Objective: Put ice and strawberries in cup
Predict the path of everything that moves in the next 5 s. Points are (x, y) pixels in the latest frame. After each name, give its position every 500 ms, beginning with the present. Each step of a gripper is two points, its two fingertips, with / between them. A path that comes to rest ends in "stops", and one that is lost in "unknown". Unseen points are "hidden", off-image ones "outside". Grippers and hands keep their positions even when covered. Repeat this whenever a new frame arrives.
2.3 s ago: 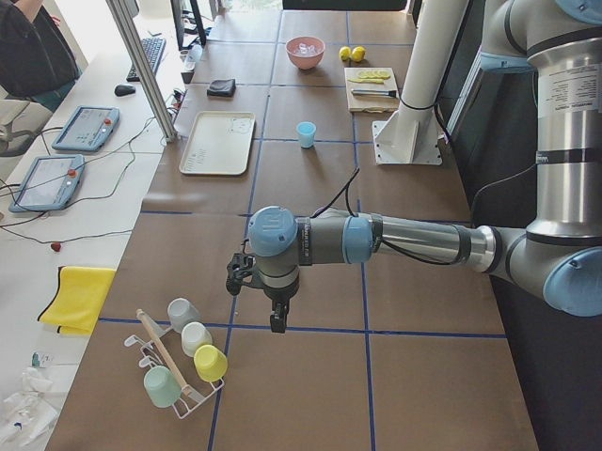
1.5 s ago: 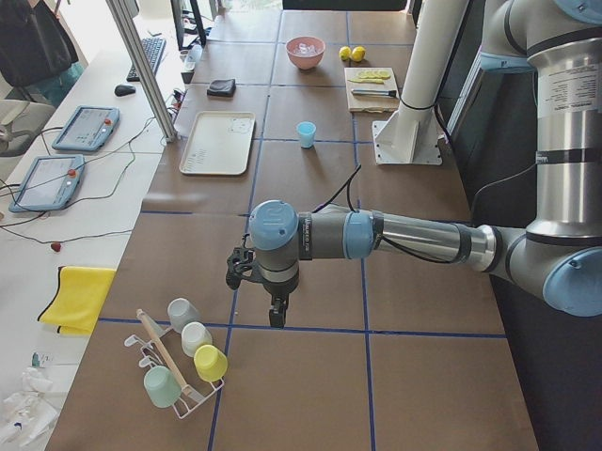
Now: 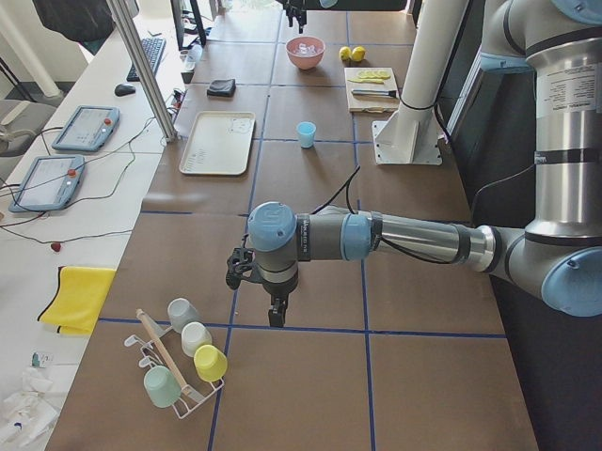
clear ice cube: (303, 50) (303, 50) (303, 50) (303, 50) (302, 49) (300, 46) (297, 45) (291, 46) (285, 48) (289, 64) (296, 85)
robot's right gripper: (300, 30)/(291, 24) (302, 42)/(291, 35) (307, 48)/(295, 41) (309, 51)/(298, 45) (307, 52)/(300, 48) (304, 51)/(301, 49) (297, 40)/(294, 37) (284, 29)/(283, 27) (282, 42)/(281, 41) (289, 64)/(288, 62) (296, 83)/(295, 80)

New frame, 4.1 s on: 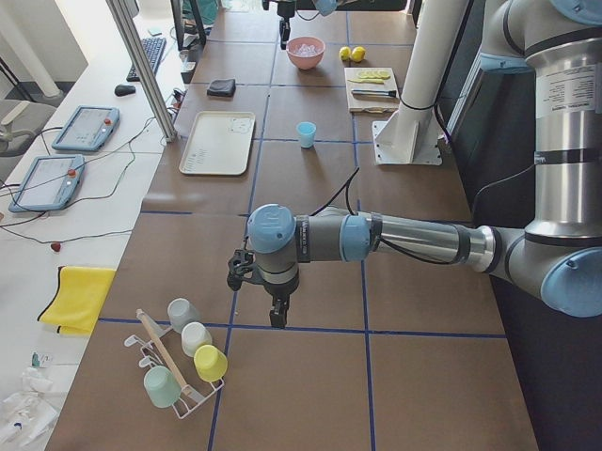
clear ice cube: (283, 49) (290, 69) (298, 90) hidden hidden hidden hidden hidden hidden hidden hidden
robot's right gripper: (283, 48)/(282, 46) (291, 69)/(290, 67) (297, 88)/(296, 85) (301, 112)/(301, 108) (304, 120)/(304, 116) (304, 123)/(304, 116) (304, 122)/(303, 109) (297, 100)/(293, 88) (298, 69)/(292, 58) (301, 49)/(294, 39) (307, 41)/(301, 33)

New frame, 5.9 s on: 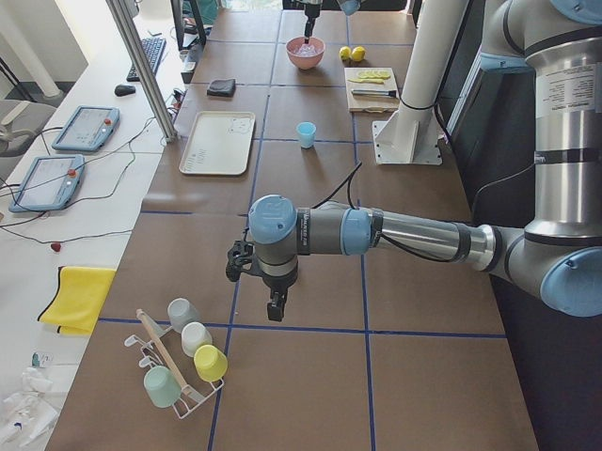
clear ice cube: (310, 49) (310, 49) (310, 49) (310, 49) (307, 44) (302, 36) (297, 34) (291, 53) (289, 75) (297, 103) (302, 121)
robot's right gripper: (306, 41)/(310, 34) (308, 42)/(312, 36) (310, 46)/(313, 40) (311, 48)/(313, 42) (311, 47)/(312, 45) (305, 37)/(305, 34) (296, 29)/(295, 27) (286, 45)/(284, 43) (290, 74)/(289, 71) (296, 103)/(295, 99) (302, 120)/(301, 116)

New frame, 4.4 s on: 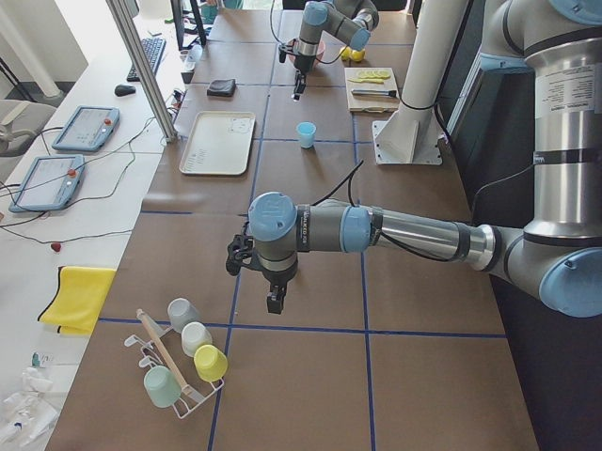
clear ice cube: (295, 99) (301, 118) (305, 126) hidden hidden hidden hidden hidden hidden hidden hidden
robot's right gripper: (295, 97)/(295, 94) (301, 118)/(300, 114) (304, 122)/(304, 117) (305, 123)/(304, 110) (296, 111)/(295, 98) (291, 77)/(286, 65) (294, 50)/(289, 40) (299, 32)/(299, 23) (297, 32)/(304, 24) (298, 37)/(305, 31) (302, 43)/(309, 37)

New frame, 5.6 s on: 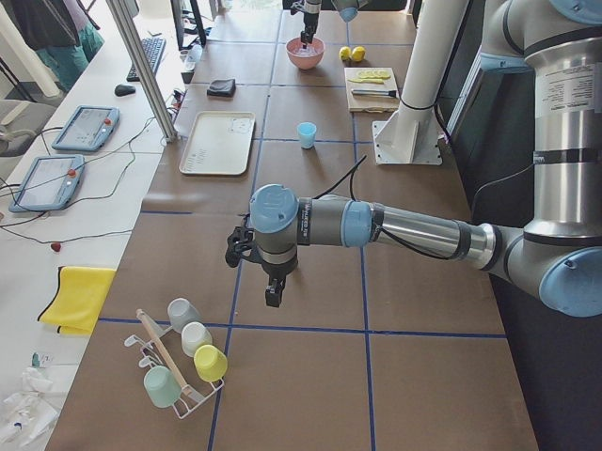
clear ice cube: (305, 50) (302, 46) (300, 42) (297, 40) (293, 42) (290, 50) (290, 68) (296, 95) (301, 121) (303, 125) hidden
robot's right gripper: (305, 46)/(310, 41) (305, 46)/(307, 44) (303, 43)/(305, 41) (296, 37)/(297, 35) (292, 39)/(292, 36) (287, 44)/(286, 42) (290, 67)/(289, 65) (293, 102)/(293, 99) (300, 120)/(300, 116) (302, 123)/(301, 116) (296, 119)/(295, 105)

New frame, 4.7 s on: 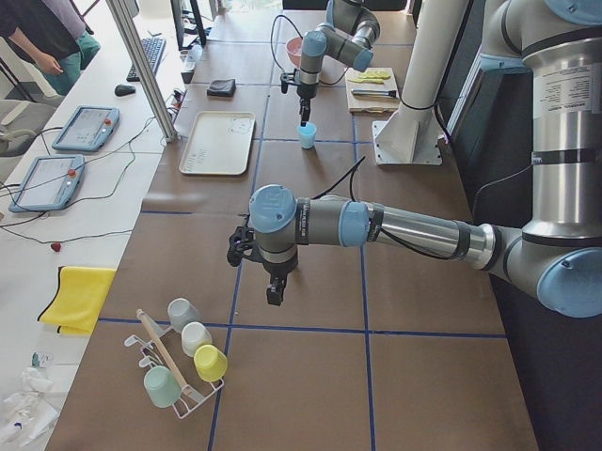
robot's left gripper: (280, 299)/(288, 266) (277, 296)/(286, 264) (260, 284)/(272, 253) (246, 272)/(261, 242) (255, 242)/(267, 215) (274, 236)/(282, 211) (286, 247)/(292, 223) (292, 259)/(297, 236) (291, 269)/(297, 247) (289, 271)/(294, 251) (289, 270)/(293, 254)
robot's right gripper: (302, 123)/(301, 113) (287, 111)/(286, 97) (261, 73)/(259, 62) (257, 26)/(252, 17) outside outside stops

